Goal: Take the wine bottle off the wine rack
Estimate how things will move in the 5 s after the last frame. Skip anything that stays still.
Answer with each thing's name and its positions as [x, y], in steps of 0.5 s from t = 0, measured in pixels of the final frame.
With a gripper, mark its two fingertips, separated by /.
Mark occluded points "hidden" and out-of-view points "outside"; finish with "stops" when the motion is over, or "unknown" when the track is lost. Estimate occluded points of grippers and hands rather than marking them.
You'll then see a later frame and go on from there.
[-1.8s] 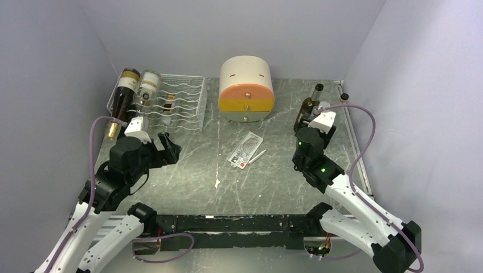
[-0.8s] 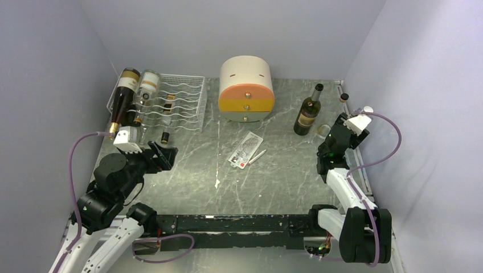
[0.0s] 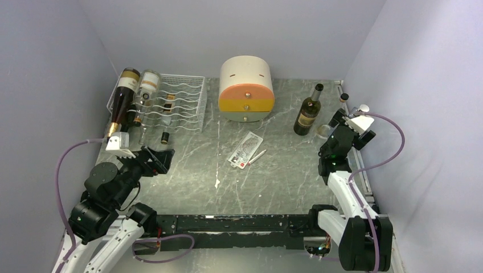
robot's left gripper: [153, 149]/[173, 148] [153, 149]/[173, 149] [158, 149]/[178, 146] [145, 122]/[170, 124] [127, 111]/[149, 118] [133, 112]/[149, 118] [131, 113]/[144, 117] [136, 116]/[143, 118] [143, 120]/[151, 120] [147, 122]/[154, 120] [152, 123]/[156, 119]
robot's right gripper: [347, 115]/[366, 130] [361, 84]/[384, 102] [283, 111]/[303, 113] [250, 147]/[267, 140] [252, 149]/[269, 140] [251, 149]/[268, 141] [250, 151]/[268, 142] [251, 149]/[269, 141] [252, 149]/[269, 142] [249, 149]/[266, 144] [242, 148]/[259, 143]

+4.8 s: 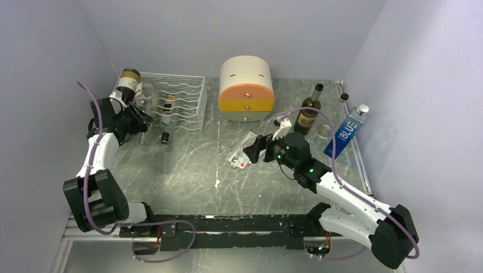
clear round glass bottle: [145, 100] [151, 99] [158, 98] [177, 110] [195, 139] [197, 157] [198, 159] [199, 160] [201, 162] [203, 165] [222, 158]
robot's left gripper: [151, 124]/[155, 120] [157, 124]/[159, 120] [163, 122]/[163, 118] [177, 131]/[178, 128] [188, 164]/[190, 160] [184, 177]/[188, 174] [180, 179]/[185, 176] [178, 174]/[185, 171] [176, 163]/[185, 160] [147, 133]/[165, 129] [149, 146]/[166, 140]
robot's right gripper: [244, 149]/[261, 143] [238, 149]/[256, 143] [237, 150]/[255, 143] [229, 151]/[247, 142] [206, 171]/[219, 150] [190, 185]/[192, 160] [175, 184]/[173, 159] [168, 181]/[166, 161] [170, 169]/[171, 156] [183, 155]/[187, 146] [204, 141]/[210, 135]

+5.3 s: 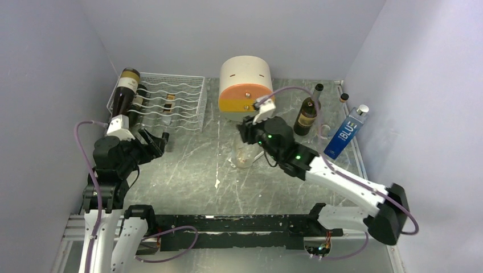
clear round glass bottle: [244, 149] [283, 142] [298, 141] [308, 140] stops
robot's left gripper: [149, 144]/[165, 139] [147, 143]/[163, 139] [146, 143]/[163, 140] [146, 143]/[162, 139] [145, 143]/[163, 139] [144, 144]/[164, 137] [109, 132]/[135, 127] [104, 126]/[127, 130] [102, 124]/[122, 129] [107, 126]/[114, 129] [111, 132]/[119, 133]
robot's right gripper: [238, 124]/[246, 120] [298, 116]/[307, 118] [314, 117]/[322, 120] [315, 117]/[323, 121] [312, 104]/[332, 113] [260, 117]/[284, 111] [223, 160]/[239, 140] [230, 153]/[248, 132] stops

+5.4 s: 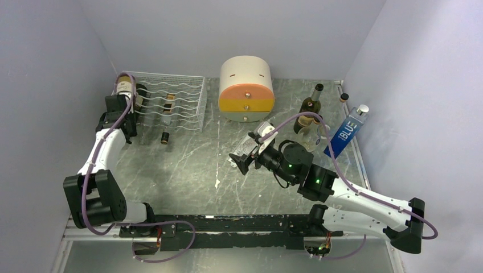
dark wine bottle with gold foil: [124, 101] [128, 104] [129, 102] [131, 96] [132, 85] [134, 82] [164, 91] [199, 124] [195, 148] [199, 155] [202, 158]
robot's left gripper: [120, 132]/[128, 132] [131, 132]/[137, 128] [140, 124]/[143, 119] [143, 115]/[143, 109] [143, 104]/[140, 97] [146, 103]/[144, 97] [174, 115]/[173, 109] [192, 146]/[192, 139] [190, 166]/[193, 160] [188, 170]/[192, 165] [185, 166]/[189, 163]
robot's right gripper: [230, 153]/[248, 133] [228, 154]/[246, 134] [227, 155]/[245, 135] [224, 156]/[242, 137] [222, 156]/[239, 137] [216, 156]/[233, 137] [213, 150]/[231, 132] [208, 146]/[227, 128] [199, 169]/[206, 144] [184, 179]/[180, 153] [178, 175]/[175, 160]

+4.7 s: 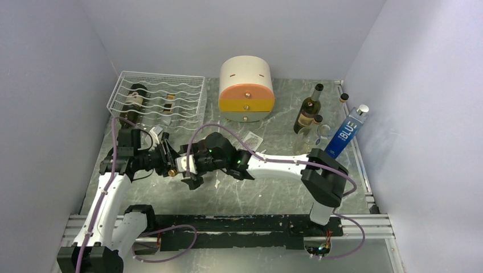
dark wine bottle with gold foil: [200, 157] [203, 159] [207, 161] [216, 161] [222, 163] [247, 158] [261, 145] [269, 131] [277, 117] stops
flat white printed packet: [245, 150] [245, 150] [244, 151] [241, 156] [236, 161] stops
robot's left gripper: [187, 168]/[191, 164] [184, 165]/[189, 162] [176, 151]/[187, 148] [129, 133]/[150, 127] [139, 147]/[158, 139] [142, 148]/[160, 140] [145, 148]/[163, 141] stops
robot's right gripper: [181, 180]/[175, 156] [178, 174]/[176, 161] [179, 169]/[178, 157] [186, 162]/[188, 151] [201, 148]/[206, 139] [232, 136]/[240, 129] [266, 113]/[275, 110] [276, 96]/[285, 95] [279, 91]/[288, 91] [279, 91]/[291, 92] [279, 80]/[302, 80]

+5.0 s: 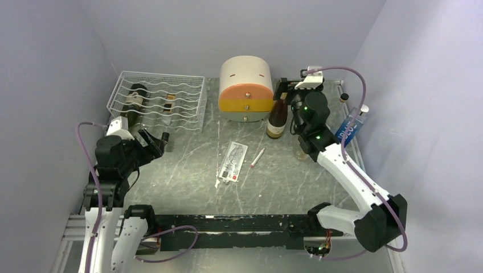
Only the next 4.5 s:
clear bottle with black and gold label: [168, 115] [168, 115] [168, 115] [168, 115] [167, 115] [166, 115] [164, 116] [162, 123] [161, 131] [161, 134]
robot's left gripper: [147, 148]/[164, 141] [151, 149]/[170, 140] [161, 158]/[176, 146] [166, 149]/[174, 137] [165, 139]/[171, 130] [169, 140]/[171, 135] [166, 138]/[168, 135] [161, 145]/[163, 142] [161, 152]/[162, 148] [163, 156]/[165, 152]
robot's right gripper: [278, 79]/[302, 79] [238, 130]/[255, 117] [236, 159]/[250, 143] [243, 159]/[258, 142] [244, 158]/[260, 142] [243, 159]/[259, 143] [242, 159]/[258, 143] [241, 158]/[257, 143] [238, 160]/[253, 144] [232, 155]/[247, 141]

